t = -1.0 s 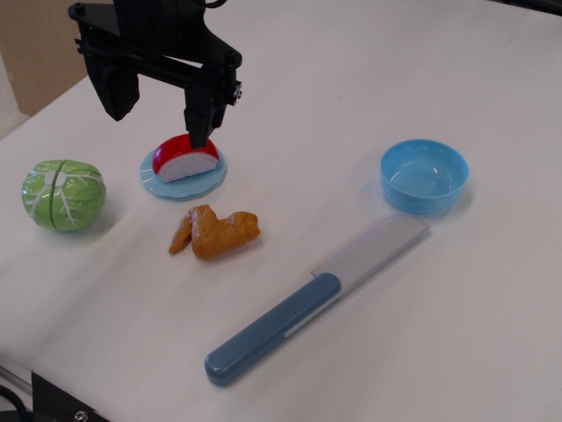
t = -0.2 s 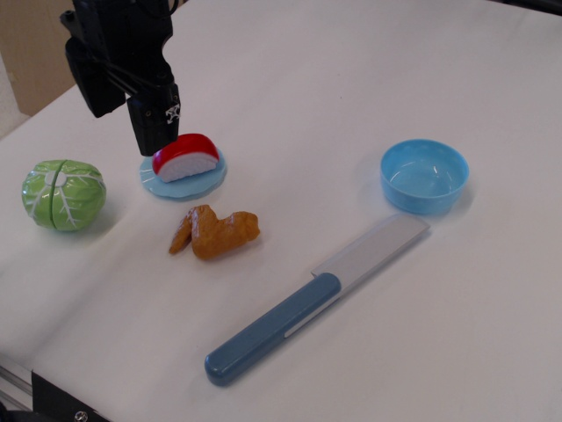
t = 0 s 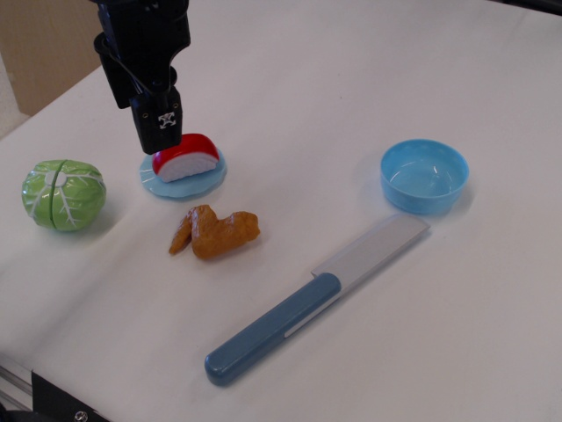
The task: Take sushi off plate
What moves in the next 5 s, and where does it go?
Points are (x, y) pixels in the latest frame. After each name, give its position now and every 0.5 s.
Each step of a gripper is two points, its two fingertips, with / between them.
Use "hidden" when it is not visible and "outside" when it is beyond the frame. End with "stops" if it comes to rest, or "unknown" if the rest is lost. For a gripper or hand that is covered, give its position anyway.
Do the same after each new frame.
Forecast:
red and white toy sushi: (185, 158) (185, 158) (185, 158) (186, 158) (185, 159) (179, 138) (169, 147) (167, 215) (199, 268) (192, 282) (201, 277)
black robot gripper: (162, 149)/(132, 105) (176, 146)/(159, 100) (193, 157)/(181, 113) (196, 173)/(185, 136) (195, 177)/(187, 151) (190, 157)/(183, 134) (179, 169)/(174, 143) (172, 240)/(171, 210) (204, 295)/(202, 263) (194, 308)/(194, 272) (198, 303)/(198, 254)

